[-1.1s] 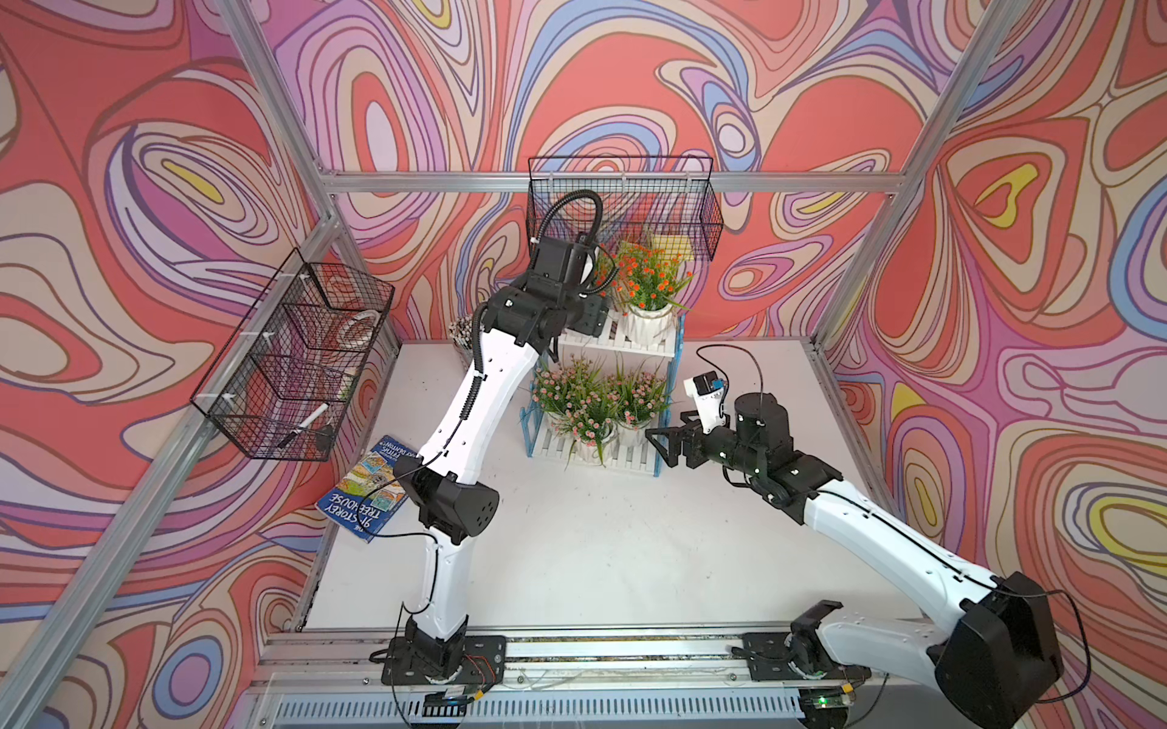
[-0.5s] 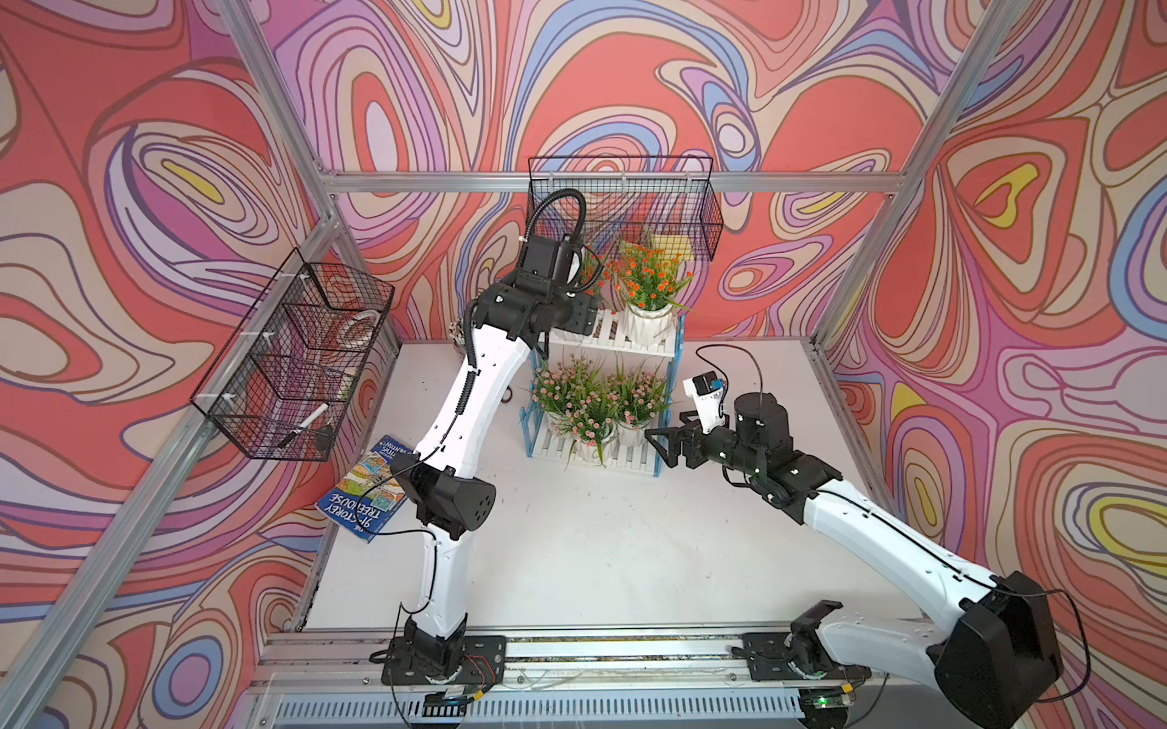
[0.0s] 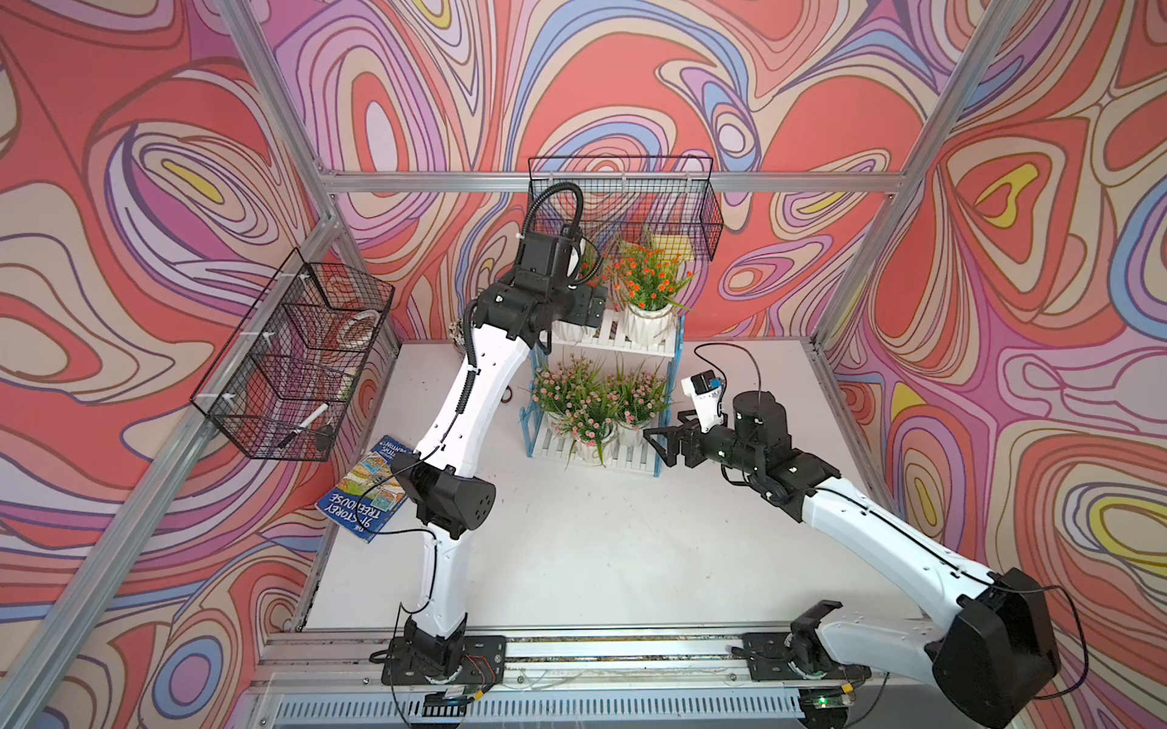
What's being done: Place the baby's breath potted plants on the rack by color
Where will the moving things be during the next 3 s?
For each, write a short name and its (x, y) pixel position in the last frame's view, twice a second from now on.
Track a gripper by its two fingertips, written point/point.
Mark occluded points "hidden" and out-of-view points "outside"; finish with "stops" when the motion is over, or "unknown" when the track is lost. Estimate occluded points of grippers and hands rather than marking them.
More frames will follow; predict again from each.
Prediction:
robot's left gripper: (553, 289)/(601, 300) (548, 302)/(594, 309) (510, 314)/(556, 318) (465, 413)/(512, 405) (446, 455)/(491, 450) (452, 445)/(497, 445) (445, 445)/(489, 442)
robot's right gripper: (644, 433)/(677, 417) (644, 432)/(677, 416) (661, 418)/(698, 402) (724, 402)/(769, 404) (725, 424)/(769, 428) (728, 432)/(769, 436) (740, 425)/(783, 429)

